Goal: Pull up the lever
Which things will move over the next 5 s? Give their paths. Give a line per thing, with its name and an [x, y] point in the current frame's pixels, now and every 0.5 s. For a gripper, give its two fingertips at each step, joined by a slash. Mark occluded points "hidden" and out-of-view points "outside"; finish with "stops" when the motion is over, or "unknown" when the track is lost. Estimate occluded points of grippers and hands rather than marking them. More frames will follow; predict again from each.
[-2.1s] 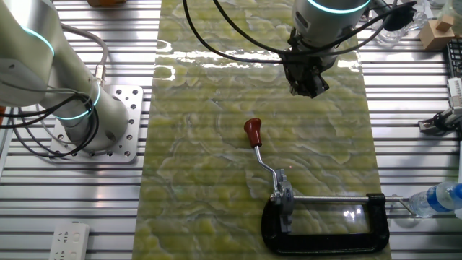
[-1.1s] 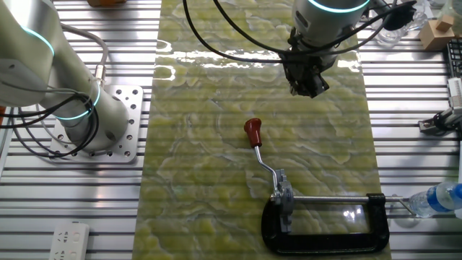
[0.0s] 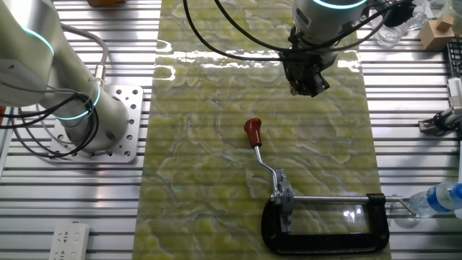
gripper: [295, 92]/[295, 92] [295, 92]/[295, 92] [296, 92]/[296, 92] [296, 92]/[296, 92] [296, 92]/[296, 92] [297, 96]/[297, 96] [290, 117]/[290, 117] [273, 140]/[273, 140] [267, 150]/[268, 150] [256, 151]/[265, 152] [257, 152]/[264, 151]

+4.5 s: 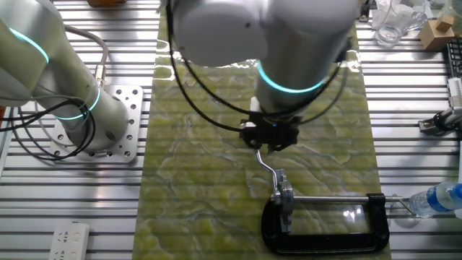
gripper: [258, 151]/[266, 151] [256, 153]/[264, 152] [261, 147]/[269, 147] [260, 144]/[267, 144] [257, 145]/[270, 144] [257, 145]/[270, 144] [257, 145]/[270, 144] [257, 145]/[270, 144] [257, 142]/[272, 141] [257, 128]/[265, 128] [259, 112]/[261, 112]

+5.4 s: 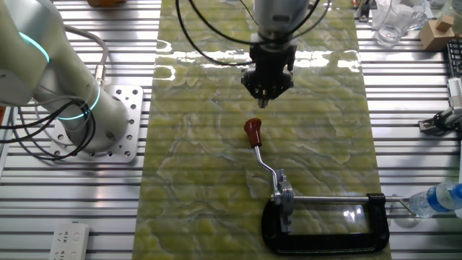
gripper: [263, 105]/[263, 105] [263, 101]/[263, 101] [261, 104]/[261, 104] [258, 107]/[258, 107] [258, 107]/[258, 107] [258, 107]/[258, 107] [258, 108]/[258, 108] [256, 108]/[256, 108] [250, 110]/[250, 110] [249, 115]/[249, 115] [248, 120]/[248, 120]

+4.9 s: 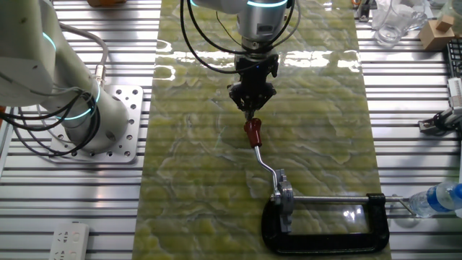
gripper: [248, 120]/[248, 120] [248, 121]/[248, 121] [249, 122]/[249, 122] [252, 122]/[252, 122] [251, 122]/[251, 122] [252, 122]/[252, 122] [253, 119]/[253, 119] [257, 123]/[257, 123] [257, 138]/[265, 137] [255, 150]/[266, 148] [249, 155]/[264, 152]

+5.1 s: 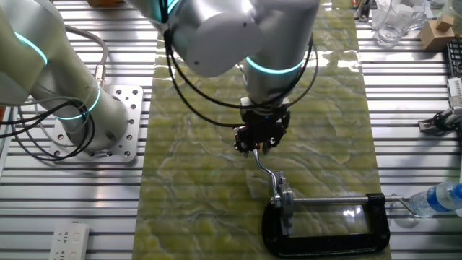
gripper: [247, 156]/[262, 154] [250, 158]/[260, 157] [251, 158]/[258, 157] [256, 158]/[260, 158] [257, 157]/[261, 157] stops

